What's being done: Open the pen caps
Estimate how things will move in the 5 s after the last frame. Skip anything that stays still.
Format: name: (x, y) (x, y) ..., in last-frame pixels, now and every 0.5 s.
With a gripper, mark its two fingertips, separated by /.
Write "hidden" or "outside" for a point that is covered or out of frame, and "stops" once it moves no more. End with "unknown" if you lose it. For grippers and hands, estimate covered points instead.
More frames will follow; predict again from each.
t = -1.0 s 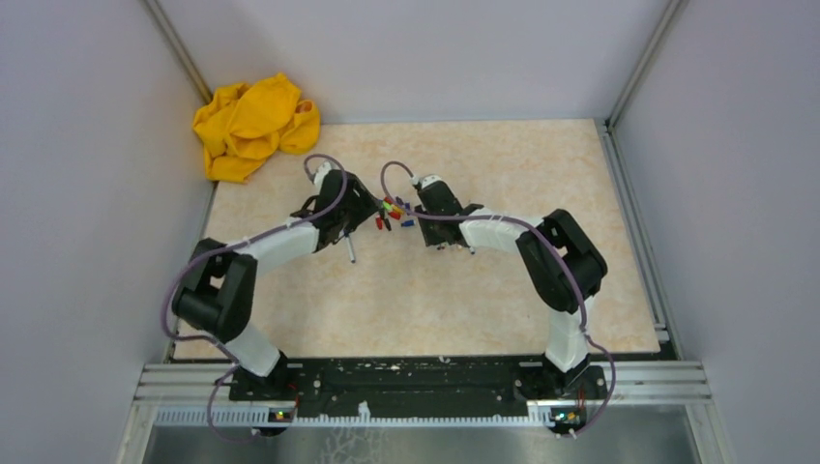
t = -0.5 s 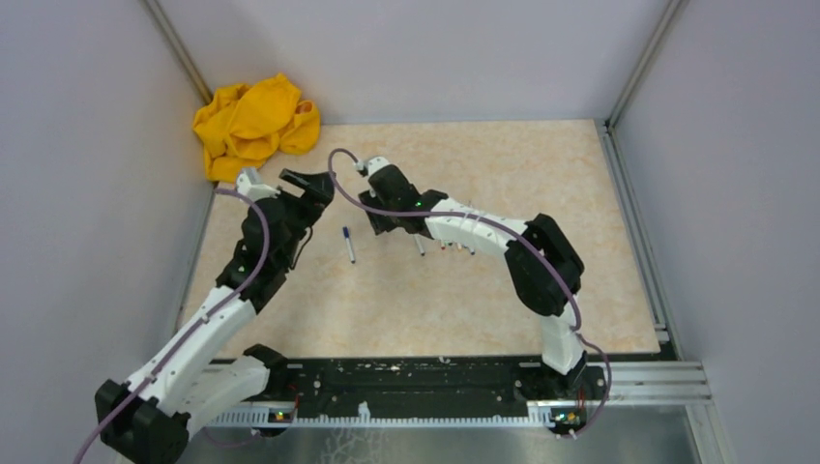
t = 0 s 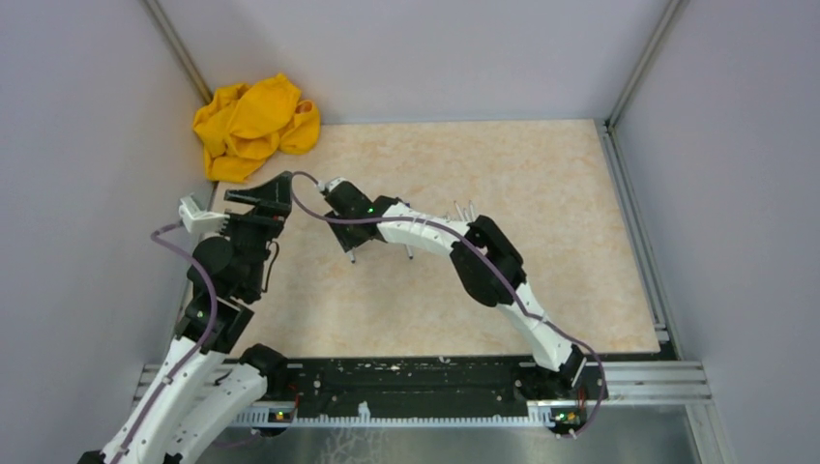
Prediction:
white pen: (350, 247) (361, 245) (373, 251) (385, 241) (385, 238) (385, 235) (386, 234) (389, 232) (395, 231) (415, 233) (430, 237)
robot's left gripper: (277, 194)/(288, 172) (273, 202)/(285, 180) (279, 209)/(294, 183) (306, 213)/(323, 187) (349, 223)/(367, 201) (370, 221)/(379, 209) (379, 214)/(381, 212) (383, 212)/(385, 209) (384, 207)/(385, 204) (366, 209)/(368, 207) (361, 219)/(372, 210)
robot's right gripper: (345, 245)/(356, 237) (352, 242)/(353, 241) (375, 251)/(375, 251) (384, 235)/(384, 235) (378, 231)/(378, 231) (380, 225)/(380, 225) (380, 225)/(380, 224) (379, 225)/(382, 224) (384, 223)/(385, 222) (413, 239)/(413, 239) (426, 230)/(427, 230)

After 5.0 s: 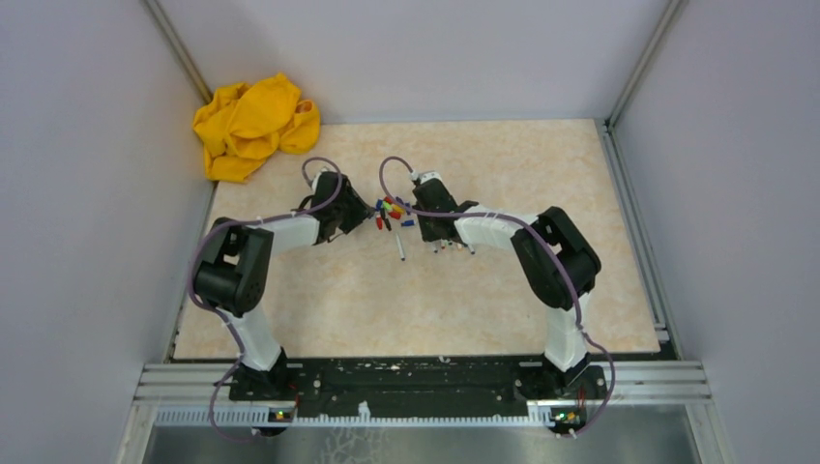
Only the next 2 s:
robot's left gripper: (361, 220)/(372, 210) (360, 223)/(378, 209) (346, 204)/(370, 190) (303, 202)/(336, 190) (284, 207)/(321, 201)
robot's right gripper: (428, 232)/(428, 231) (429, 228)/(435, 226) (430, 222)/(448, 217) (473, 193)/(509, 192) (503, 188)/(542, 193)

